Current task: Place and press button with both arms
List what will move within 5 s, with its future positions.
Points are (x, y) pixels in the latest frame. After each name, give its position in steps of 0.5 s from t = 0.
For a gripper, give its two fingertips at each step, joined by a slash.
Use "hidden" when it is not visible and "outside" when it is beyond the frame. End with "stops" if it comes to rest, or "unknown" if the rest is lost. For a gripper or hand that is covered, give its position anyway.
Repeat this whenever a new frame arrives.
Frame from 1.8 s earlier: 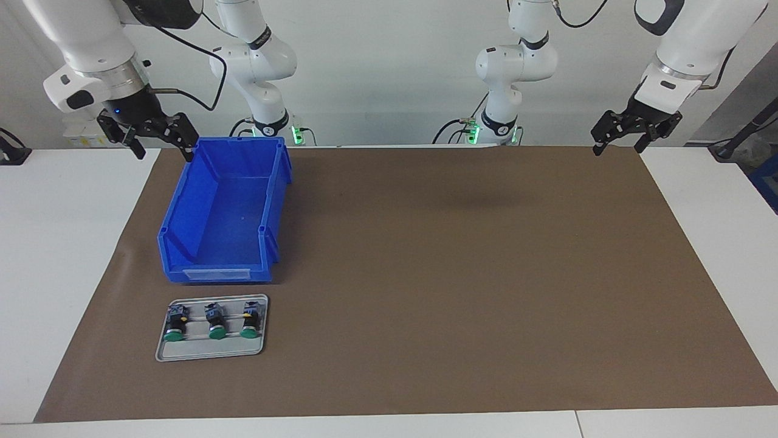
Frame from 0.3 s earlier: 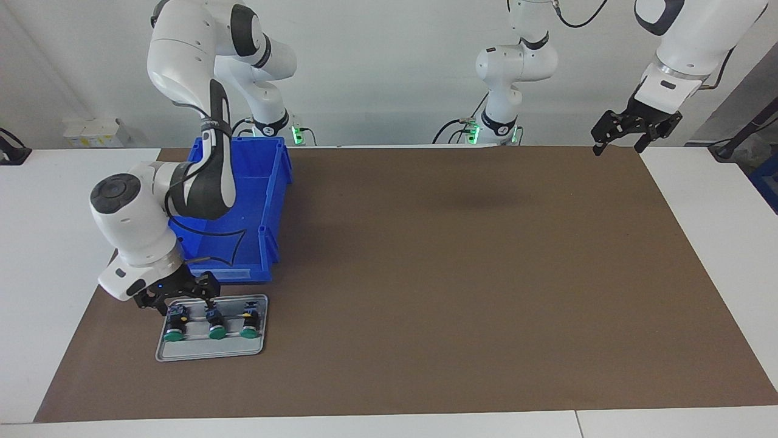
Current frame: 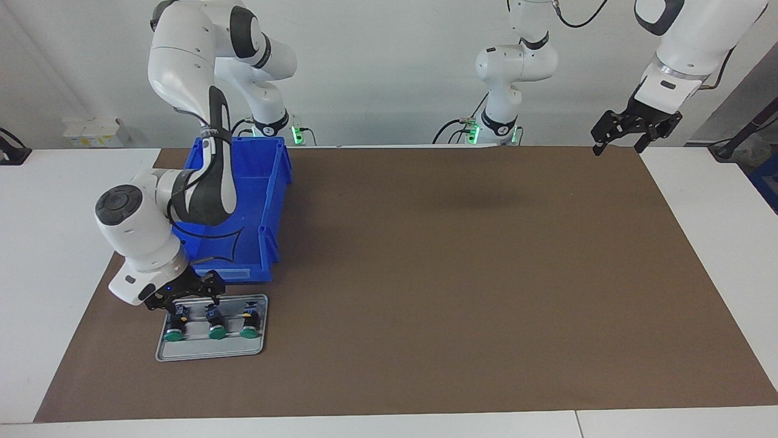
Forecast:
green push button: (215, 321) (215, 321) (215, 322) (206, 323) (206, 318) (253, 297) (353, 263) (408, 246) (441, 242) (447, 251) (449, 251)
robot's right gripper: (175, 311)/(215, 302) (187, 314)/(222, 303) (198, 317)/(227, 307) (203, 317)/(216, 313) (191, 307)/(203, 312) (277, 284)/(281, 295) (375, 255)/(376, 266) (432, 249)/(432, 258) (453, 239)/(454, 248) (456, 249)/(457, 257) (461, 231)/(472, 252)

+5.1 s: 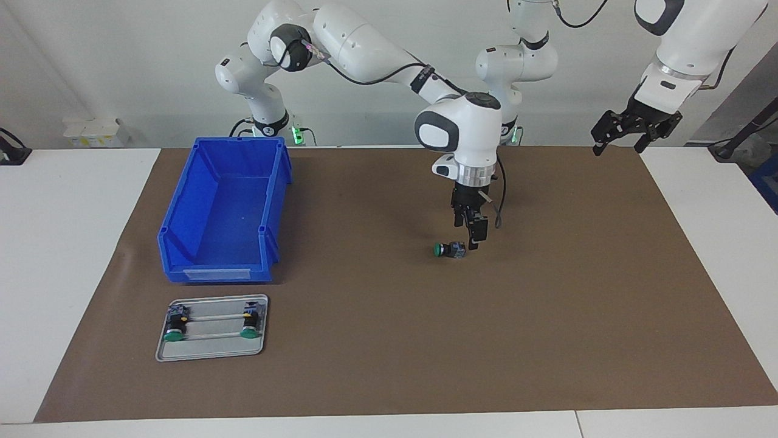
robot's left gripper: (600, 151)/(639, 148) (593, 152)/(633, 149) (560, 151)/(602, 153) (537, 154)/(575, 173) (484, 171)/(508, 197) (459, 208)/(476, 234) (446, 224)/(459, 251) (436, 229)/(446, 255) (433, 233)/(442, 257) (435, 240)/(441, 256) (441, 249)/(442, 252)
robot's right gripper: (459, 228)/(472, 249) (356, 232)/(382, 253) (221, 232)/(258, 247) (155, 184)/(201, 193) (149, 149)/(195, 154) (160, 157)/(205, 160) (163, 163)/(209, 164) (153, 160)/(198, 159) stops

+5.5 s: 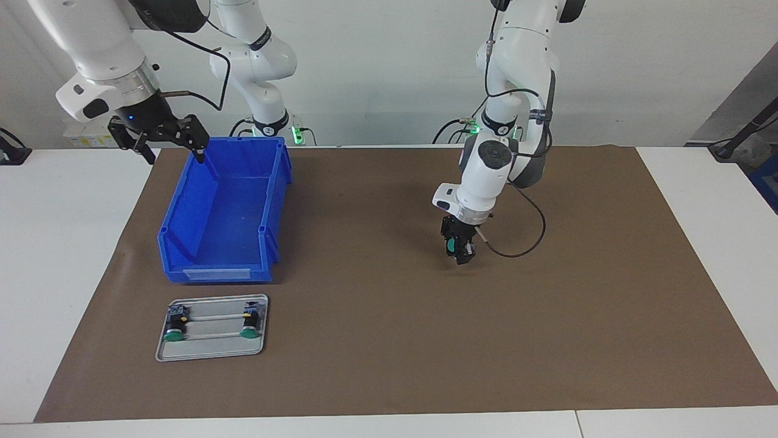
green push button: (457, 247) (457, 247) (463, 248) (465, 247) (468, 245) (474, 242) (477, 238) (479, 234) stops
robot's left gripper: (449, 255)/(450, 257) (447, 255)/(449, 258) (452, 255)/(454, 258) (455, 254)/(457, 256) (456, 250)/(458, 253) (463, 247)/(465, 250) (463, 245)/(465, 247) (466, 240)/(467, 243) (467, 238)/(470, 244) (468, 233)/(477, 249) (468, 230)/(480, 251)

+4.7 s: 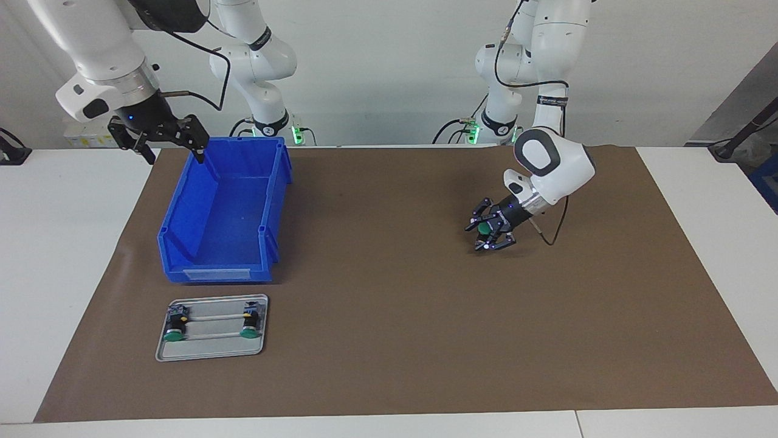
robot's left gripper: (468, 232)/(478, 250) (468, 229)/(481, 252) (470, 228)/(486, 255) (470, 228)/(488, 254) (468, 227)/(489, 255) (459, 224)/(484, 253) (433, 212)/(460, 240) (443, 177)/(473, 203) (494, 165)/(532, 174) (495, 166)/(531, 169) (507, 175)/(518, 176)

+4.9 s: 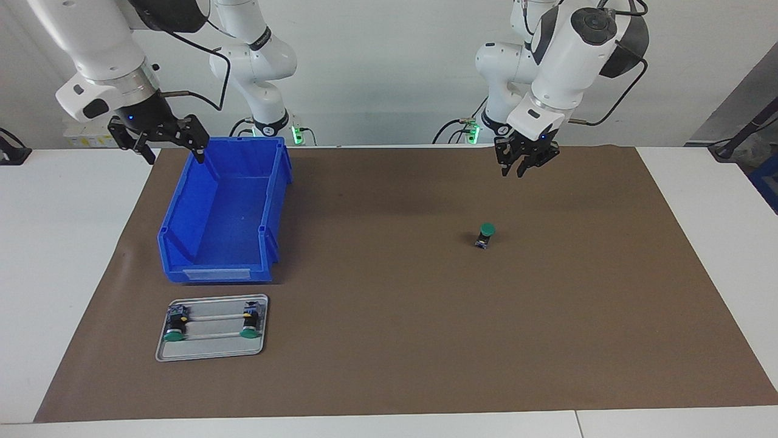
robot's left gripper: (505, 173)/(520, 174) (510, 191)/(510, 191) (505, 214)/(505, 214) (496, 222)/(496, 222) (494, 223)/(495, 223) (494, 225)/(494, 225) (493, 227)/(493, 227) (487, 230)/(487, 230) (487, 230)/(488, 230) (487, 230)/(488, 230) (493, 219)/(493, 219)

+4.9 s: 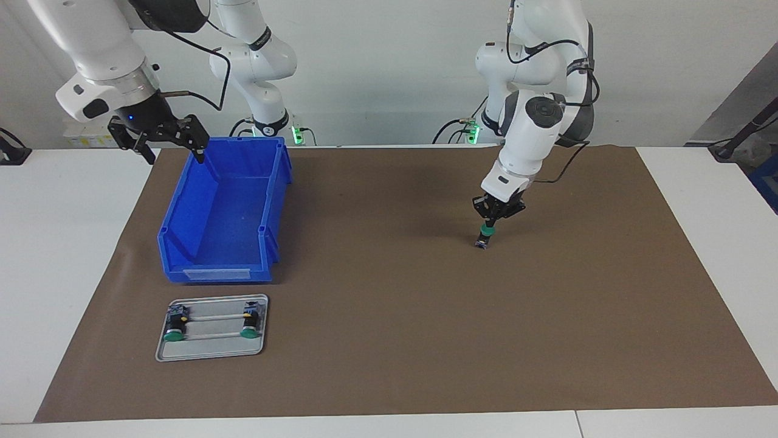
green push button: (485, 236) (485, 236) (485, 236) (485, 236) (485, 236) (485, 236) (485, 236) (485, 236) (485, 236) (485, 236) (457, 238)
robot's left gripper: (489, 224)/(490, 224) (525, 204)/(526, 203) (581, 173)/(582, 172) (591, 156)/(593, 156) (575, 178)/(609, 178) (568, 185)/(609, 185) (570, 181)/(610, 181) (573, 179)/(614, 179) (583, 190)/(624, 189) (576, 188)/(616, 189) (574, 186)/(615, 187)
robot's right gripper: (154, 160)/(200, 160) (154, 160)/(200, 160) (154, 160)/(200, 160) (215, 173)/(260, 172) (361, 201)/(401, 202) (441, 219)/(477, 220) (467, 222)/(502, 220) (470, 229)/(500, 227) (473, 235)/(497, 234) stops

